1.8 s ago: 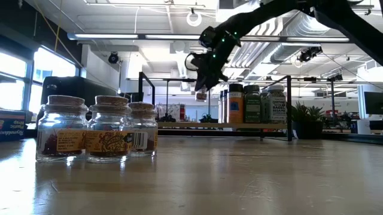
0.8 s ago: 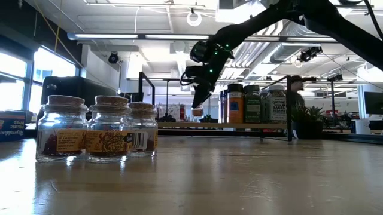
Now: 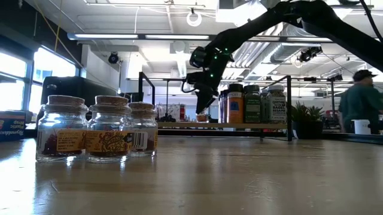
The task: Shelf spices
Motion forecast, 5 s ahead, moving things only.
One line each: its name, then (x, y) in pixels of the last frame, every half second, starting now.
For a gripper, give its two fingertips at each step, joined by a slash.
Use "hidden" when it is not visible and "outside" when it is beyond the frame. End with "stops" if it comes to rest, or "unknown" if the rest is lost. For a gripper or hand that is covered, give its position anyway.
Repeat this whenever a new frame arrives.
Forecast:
corked glass jar with yellow label: (141, 130) (141, 130) (141, 130) (141, 130) (141, 130) (141, 130) (139, 129) (131, 127) stops
robot's left gripper: outside outside outside outside outside outside outside outside outside outside (131, 97)/(109, 85)
robot's right gripper: (197, 113)/(200, 113) (200, 115)/(204, 113) (195, 95)/(200, 95) (189, 38)/(194, 44) outside (135, 33)/(123, 54) (153, 105)/(138, 109) (149, 111)/(147, 114) (205, 8)/(210, 23) (335, 30)/(334, 46) (361, 56)/(358, 70)

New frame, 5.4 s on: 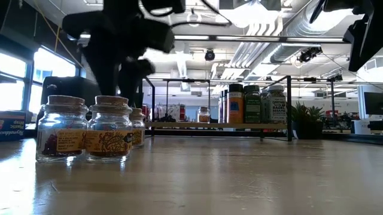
corked glass jar with yellow label: (132, 128) (140, 128) (143, 128) (144, 128) (145, 128) (149, 126) (150, 124) (178, 112) (199, 108) (204, 112) (203, 113)
robot's left gripper: (131, 108)/(115, 105) (122, 133)/(106, 136) (137, 128)/(124, 134) (158, 114)/(146, 116) (154, 116)/(142, 118) (156, 114)/(151, 114) (161, 107)/(156, 107) (196, 77)/(198, 75) (201, 95)/(204, 95) (206, 96)/(211, 97) (205, 82)/(210, 82)

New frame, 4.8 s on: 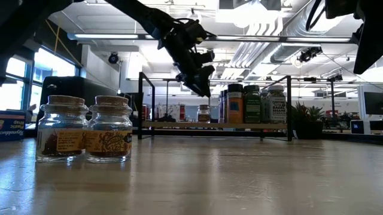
corked glass jar of red saffron: (63, 128) (63, 128) (63, 128) (63, 128) (63, 128) (63, 128) (63, 128) (63, 128) (68, 128) (92, 120) (172, 79)
robot's left gripper: (205, 94)/(210, 95) (203, 96)/(204, 95) (205, 110)/(205, 110) (210, 105)/(210, 105) (211, 62)/(211, 62) (122, 27)/(122, 27) (65, 95)/(42, 72) (60, 146)/(24, 141) (81, 141)/(64, 137) (82, 133)/(76, 132) (172, 67)/(176, 61)
robot's right gripper: (357, 63)/(356, 73) (350, 63)/(350, 73) (358, 63)/(356, 73) (359, 63)/(358, 74) (355, 63)/(354, 73) (321, 58)/(324, 65) (330, 61)/(329, 67) (339, 62)/(336, 69) (340, 62)/(337, 70) (346, 63)/(342, 71) (333, 61)/(332, 68)

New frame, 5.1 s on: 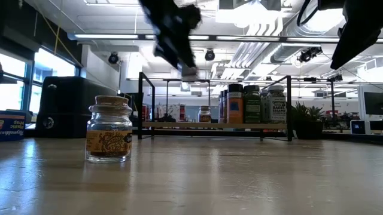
corked glass jar of red saffron: (189, 71) (205, 101) (210, 112) (209, 113) stops
robot's left gripper: (187, 72)/(192, 68) (204, 104)/(210, 104) (207, 104)/(214, 104) (203, 93)/(210, 94) (216, 99)/(219, 99) (212, 105)/(213, 105) (213, 100)/(214, 100) (195, 86)/(195, 86) (190, 107)/(190, 107) (196, 106)/(196, 106) (196, 109)/(196, 109)

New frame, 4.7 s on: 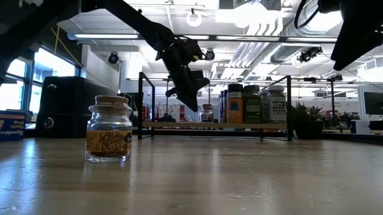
robot's left gripper: (197, 110)/(197, 110) (194, 106)/(194, 106) (194, 44)/(194, 44) (133, 44)/(133, 44) (133, 41)/(128, 29) (112, 66)/(78, 42) (101, 86)/(61, 70) (126, 105)/(80, 92) (137, 119)/(95, 113) (141, 116)/(107, 110) (137, 111)/(121, 107)
robot's right gripper: (332, 61)/(335, 70) (332, 61)/(335, 70) (321, 59)/(325, 66) (312, 56)/(318, 63) (315, 57)/(318, 63) (316, 57)/(319, 64) (316, 57)/(320, 64) (319, 58)/(322, 65) (326, 59)/(328, 67) stops

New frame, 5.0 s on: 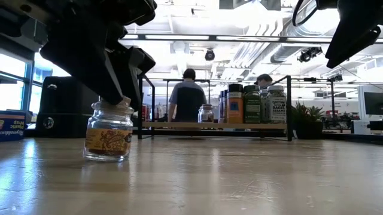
corked glass jar of brown spice: (109, 128) (145, 115) (180, 101) (210, 94) (210, 104) (210, 109) (211, 112) stops
robot's left gripper: (137, 111)/(121, 107) (143, 92)/(134, 88) (199, 59)/(201, 55) (215, 87)/(219, 85) (213, 94)/(217, 94) (214, 99)/(218, 99) (216, 99)/(222, 98) (207, 71)/(214, 70) (181, 10)/(184, 3) outside outside
robot's right gripper: (326, 59)/(328, 67) (324, 59)/(326, 66) (320, 58)/(322, 65) (319, 58)/(321, 65) (321, 58)/(323, 65) (321, 58)/(323, 65) (322, 59)/(324, 66) (323, 60)/(325, 66) (325, 32)/(326, 46) outside outside

